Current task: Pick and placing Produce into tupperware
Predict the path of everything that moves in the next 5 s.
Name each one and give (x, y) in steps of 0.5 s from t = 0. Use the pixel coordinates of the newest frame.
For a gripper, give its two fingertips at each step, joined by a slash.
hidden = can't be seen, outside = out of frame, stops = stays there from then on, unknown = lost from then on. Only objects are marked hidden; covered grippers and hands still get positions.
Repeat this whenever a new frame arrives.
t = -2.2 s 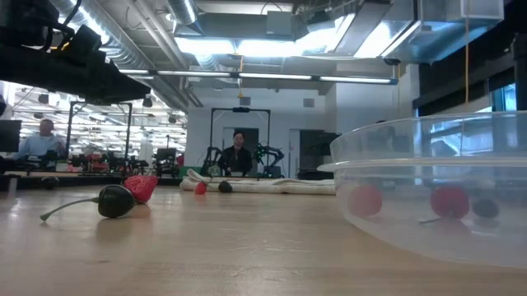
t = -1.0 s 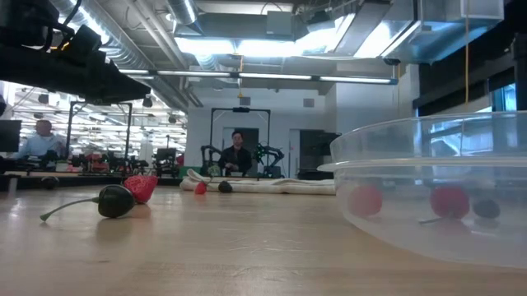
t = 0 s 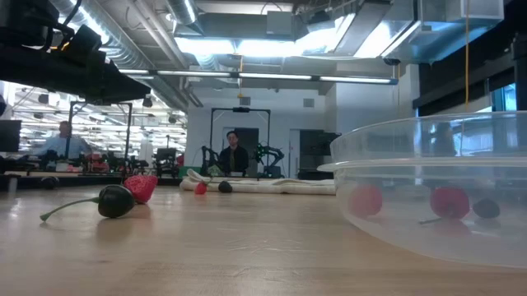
red strawberry: hidden hidden (451, 87) (432, 133) (413, 179) (407, 189) (402, 197) stops
robot's right gripper: outside outside (448, 100)/(447, 110) (404, 156)/(397, 162) (414, 198)/(406, 201) (420, 193)/(405, 199) (448, 124)/(426, 149) outside outside outside outside

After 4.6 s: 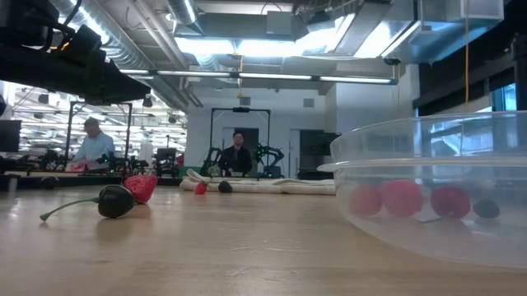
pink peach: hidden hidden hidden hidden hidden hidden hidden (423, 120) (432, 171) (430, 180) (424, 213)
robot's right gripper: outside outside outside outside outside outside (426, 103)/(419, 112) (424, 152)/(410, 160) (431, 185)/(416, 190) (434, 185)/(412, 193) (439, 120)/(407, 142)

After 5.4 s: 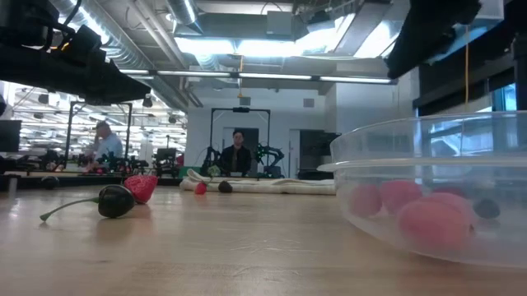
dark blackberry: hidden hidden hidden hidden hidden hidden hidden hidden hidden (401, 161) (427, 164)
robot's right gripper: (392, 77)/(394, 85) (390, 94)/(404, 96) (417, 141)/(433, 138) (414, 184)/(431, 182) (411, 194)/(428, 194) (402, 197)/(418, 197) (405, 206)/(421, 205) (406, 206)/(422, 206) (409, 207)/(419, 206) (364, 161)/(372, 164) (343, 37)/(341, 55)

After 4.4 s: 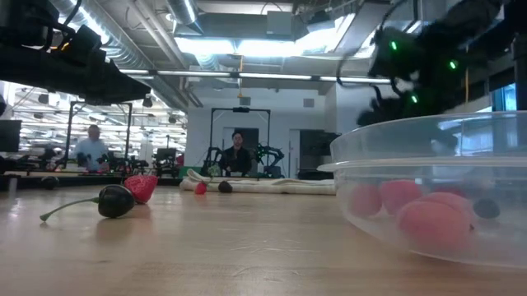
dark blackberry: (395, 160) (422, 163) (449, 166) (475, 169) (474, 166) (473, 166) (473, 166) (473, 166) (452, 183) (434, 194) (428, 194)
robot's right gripper: (380, 179)/(388, 180) (332, 59)/(332, 72) (420, 49)/(410, 75) (488, 171)/(478, 191) (489, 165)/(478, 189) (489, 164)/(477, 189) (489, 163)/(475, 188) (489, 163)/(475, 188) (490, 160)/(474, 191) (459, 96)/(446, 142) (409, 123)/(423, 130)

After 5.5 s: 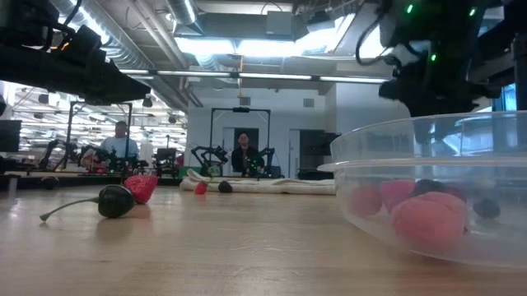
pink peach: hidden hidden hidden hidden hidden hidden hidden (407, 39) (470, 121) (506, 171) (510, 181)
robot's right gripper: (420, 151)/(439, 150) (407, 183)/(425, 184) (409, 194)/(426, 195) (408, 204)/(426, 204) (410, 205)/(425, 205) (406, 201)/(413, 201) (351, 130)/(354, 135) (413, 48)/(406, 64) (522, 173)/(507, 185) outside/(525, 213) outside/(519, 215)

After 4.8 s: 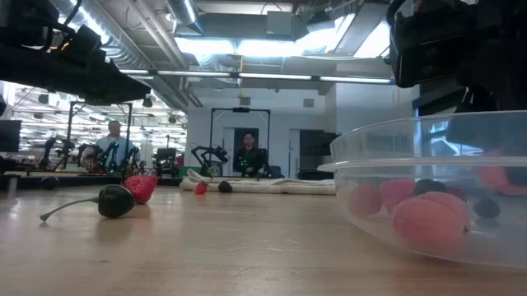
pink peach: (506, 172) (517, 195) (519, 205) stops
robot's right gripper: outside/(522, 213) outside/(517, 214) (377, 86)/(382, 109) (355, 136)/(368, 139) (360, 169)/(372, 169) (365, 185)/(377, 187) (365, 188)/(376, 189) (364, 190)/(375, 192) (360, 199)/(372, 200) (361, 201)/(372, 202) (364, 202)/(369, 203)

